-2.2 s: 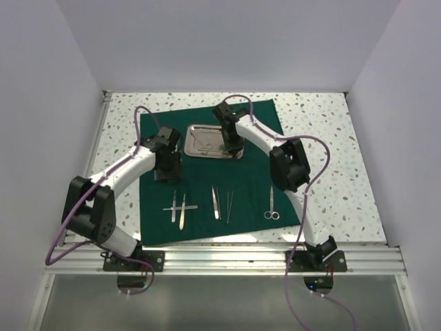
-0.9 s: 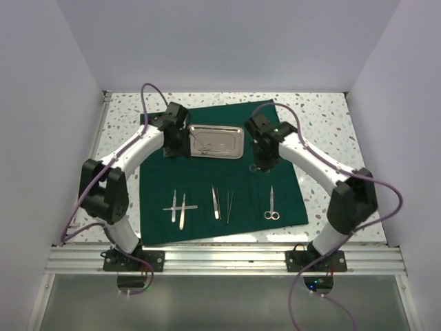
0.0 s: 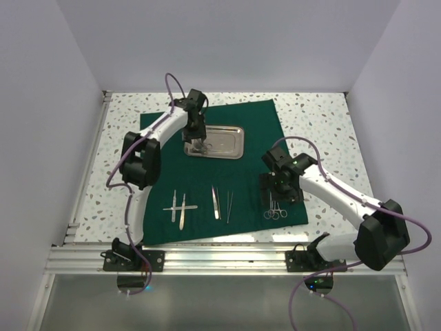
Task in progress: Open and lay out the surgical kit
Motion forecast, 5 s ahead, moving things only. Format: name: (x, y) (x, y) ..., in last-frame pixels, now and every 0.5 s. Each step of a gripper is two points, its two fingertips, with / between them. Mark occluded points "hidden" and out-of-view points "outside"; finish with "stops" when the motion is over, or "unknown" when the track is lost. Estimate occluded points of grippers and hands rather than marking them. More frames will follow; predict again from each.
steel surgical scissors: (201, 143) (200, 143) (199, 143) (200, 143) (204, 142) (211, 141) (219, 146) (220, 148) (220, 148) (221, 147) (225, 142)
robot's left gripper: (192, 143)/(202, 142) (192, 138)/(201, 137) (195, 132)/(197, 131) (197, 128)/(197, 128) (204, 128)/(204, 128) (203, 121)/(203, 121) (212, 129)/(212, 129) (210, 134)/(222, 132) (212, 144)/(225, 142) (215, 144)/(220, 143) (220, 135)/(220, 135)
robot's right gripper: (266, 206)/(288, 204) (263, 198)/(285, 196) (262, 194)/(283, 192) (260, 191)/(281, 189) (258, 188)/(279, 186) (258, 186)/(279, 184) (259, 186)/(279, 183) (259, 186)/(280, 184) (267, 191)/(289, 189) (269, 194)/(291, 191) (271, 195)/(292, 192)

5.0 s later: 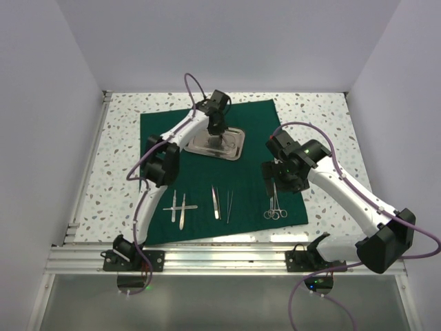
steel instrument tray: (214, 141) (214, 141) (214, 141) (214, 140) (215, 132) stops
steel surgical scissors: (225, 142) (228, 140) (229, 139) (229, 138) (226, 136) (223, 139) (234, 156) stops
robot's left gripper: (220, 134)/(220, 134) (224, 131)/(224, 131) (217, 135)/(224, 133) (220, 129)/(227, 127) (225, 124)/(225, 124) (224, 131)/(224, 131) (227, 141)/(227, 141) (223, 149)/(233, 148) (191, 142)/(209, 138) (151, 146)/(170, 138) (149, 154)/(168, 147)
robot's right gripper: (271, 195)/(292, 192) (271, 195)/(292, 192) (272, 196)/(294, 192) (278, 198)/(300, 194) (277, 198)/(299, 193) (275, 195)/(297, 191) (271, 194)/(293, 190) (262, 188)/(284, 185) (224, 155)/(242, 152) (227, 159)/(243, 157) (233, 155)/(236, 155)

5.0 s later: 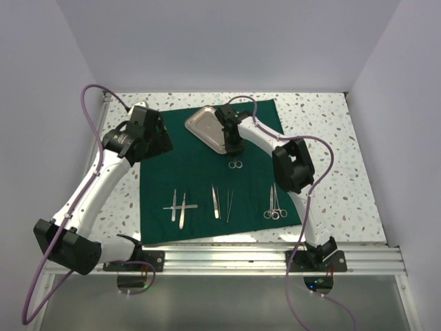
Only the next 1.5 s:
steel surgical scissors: (234, 156) (242, 157) (253, 186) (261, 205)
robot's left gripper: (149, 154)/(168, 147) (149, 156)/(168, 150) (158, 149)/(176, 144) (159, 143)/(177, 138)
robot's right gripper: (233, 155)/(235, 155) (243, 154)/(243, 154) (272, 194)/(272, 194) (259, 188)/(284, 189)

